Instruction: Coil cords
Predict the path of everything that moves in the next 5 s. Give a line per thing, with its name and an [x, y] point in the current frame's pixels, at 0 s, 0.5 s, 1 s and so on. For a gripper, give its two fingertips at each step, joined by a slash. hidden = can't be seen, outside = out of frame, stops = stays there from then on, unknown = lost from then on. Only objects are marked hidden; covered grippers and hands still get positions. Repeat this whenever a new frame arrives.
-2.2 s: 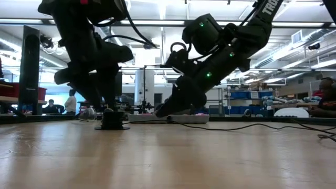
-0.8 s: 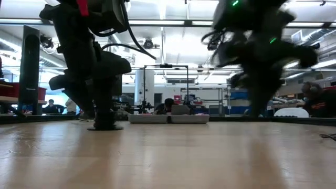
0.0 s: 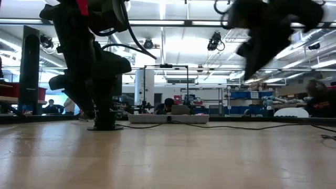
black cord spool: [105, 121] [103, 121] [103, 121] [106, 121] [107, 121] [109, 118] [106, 118] [98, 121] [98, 121] [99, 121] [101, 121]
robot's left gripper: [93, 117]/[106, 117] [91, 118]/[105, 117] [93, 111]/[106, 109] [95, 111]/[109, 108] [99, 116]/[113, 113] [94, 118]/[108, 116] [86, 119]/[100, 119] [89, 118]/[103, 117] [87, 118]/[101, 117] stops
robot's right gripper: [255, 80]/[250, 82] [164, 107]/[163, 104] [144, 136]/[144, 134] [152, 132]/[152, 132] [153, 133]/[153, 133] [158, 137]/[158, 137] [266, 117]/[266, 117] [258, 108]/[257, 108] [157, 93]/[157, 92] [147, 129]/[147, 126] [197, 131]/[197, 131]

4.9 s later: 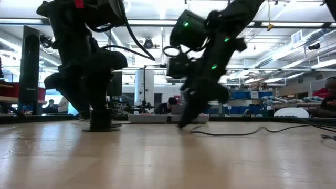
black cord spool: [101, 121] [102, 121] [103, 121] [104, 121] [104, 121] [104, 121] [111, 117] [102, 120] [98, 121] stops
thin black cord: [243, 134] [249, 129] [238, 130] [214, 134] [213, 136] [214, 137] [238, 134] [266, 130] [267, 130] [261, 130] [259, 130]
robot's left gripper: [87, 118]/[100, 117] [83, 115]/[95, 113] [85, 111]/[98, 108] [88, 110]/[100, 108] [89, 110]/[102, 107] [91, 116]/[105, 114] [90, 119]/[104, 117] [86, 120]/[99, 119] stops
robot's right gripper: [181, 132]/[181, 132] [306, 122]/[306, 122] [288, 132]/[282, 130] [148, 86]/[150, 85] [145, 127]/[146, 124] [156, 134]/[156, 134] [215, 122]/[215, 122] [329, 102]/[329, 102] [230, 99]/[227, 98] [145, 109]/[147, 106] [146, 132]/[147, 131]

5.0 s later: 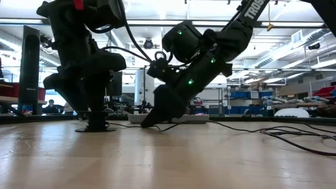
thin black cord: [259, 130] [269, 131] [271, 131] [267, 131] [263, 130] stops
robot's left gripper: [86, 119]/[99, 118] [83, 119]/[96, 118] [84, 113]/[97, 110] [83, 110]/[96, 108] [80, 113]/[93, 112] [82, 120]/[94, 117] [81, 120]/[94, 118] [83, 117]/[96, 114] [82, 115]/[94, 112] stops
robot's right gripper: [146, 132]/[147, 131] [211, 132]/[211, 132] [308, 121]/[308, 121] [172, 85]/[172, 85] [135, 117]/[138, 115] [136, 131]/[138, 130] [182, 135]/[182, 135] [250, 135]/[250, 135] [151, 96]/[151, 96] [132, 129]/[134, 127] [142, 136]/[142, 135]

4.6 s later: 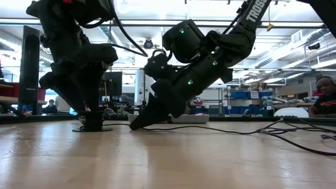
black cord spool: [93, 121] [93, 121] [93, 121] [93, 121] [132, 118] [212, 112] [240, 111] [219, 112] stops
thin black cord: [262, 131] [262, 131] [262, 131] [262, 131] [273, 132] [290, 131] [295, 132] [280, 129] stops
robot's left gripper: [84, 115]/[95, 112] [84, 115]/[96, 111] [88, 114]/[100, 110] [88, 114]/[101, 109] [80, 116]/[92, 112] [82, 116]/[95, 111] [94, 112]/[107, 106] [96, 112]/[108, 105] [99, 110]/[112, 102] [102, 108]/[115, 100] [103, 108]/[116, 100]
robot's right gripper: [132, 129]/[134, 128] [154, 138]/[154, 138] [138, 100]/[139, 100] [137, 134]/[139, 132] [205, 133]/[205, 133] [289, 103]/[289, 103] [203, 87]/[202, 87] [238, 71]/[236, 72] [257, 66]/[256, 71] [242, 80]/[239, 81] [233, 83]/[225, 81]

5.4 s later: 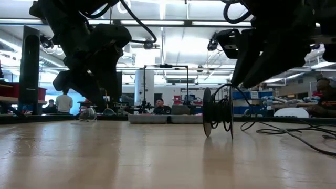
black cord spool: [218, 112] [216, 111] [183, 81] [164, 92] [153, 125] stops
thin black cord: [280, 129] [281, 130] [279, 130] [275, 130] [268, 130] [260, 129] stops
robot's left gripper: [104, 108]/[117, 99] [107, 106]/[120, 97] [107, 106]/[120, 97] [110, 102]/[123, 91] [109, 101]/[122, 89] [111, 100]/[124, 88] [122, 93]/[135, 78] [134, 77]/[146, 56] [169, 48]/[180, 30] [158, 83]/[169, 76] [148, 95]/[161, 91]
robot's right gripper: [245, 85]/[234, 83] [239, 101]/[231, 99] [204, 94]/[204, 94] [179, 87]/[179, 87] [172, 77]/[170, 89] [196, 93]/[196, 95] [251, 73]/[251, 73] [246, 87]/[246, 87] [242, 94]/[242, 94] [243, 94]/[243, 94] [235, 83]/[235, 84]

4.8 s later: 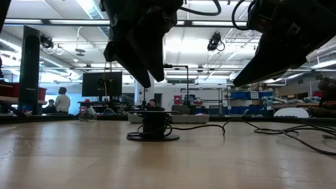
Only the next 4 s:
black cord spool: [153, 125] [153, 125] [153, 125] [133, 125] [112, 124] [110, 123] [115, 123] [123, 118] [132, 112]
thin black cord: [260, 129] [260, 129] [260, 129] [257, 129] [254, 128] [254, 128] [254, 128] [247, 128] [238, 129]
robot's left gripper: [149, 86]/[161, 80] [147, 108]/[160, 107] [139, 110]/[150, 110] [130, 117]/[140, 120] [109, 117]/[114, 122] [106, 123]/[113, 122] [113, 121]/[120, 120] [111, 118]/[119, 117] [108, 113]/[116, 112]
robot's right gripper: [235, 84]/[235, 84] [234, 82]/[234, 83] [230, 77]/[229, 78] [185, 107]/[184, 107] [173, 111]/[172, 110] [163, 107]/[163, 107] [179, 126]/[178, 125] [219, 142]/[219, 142] outside

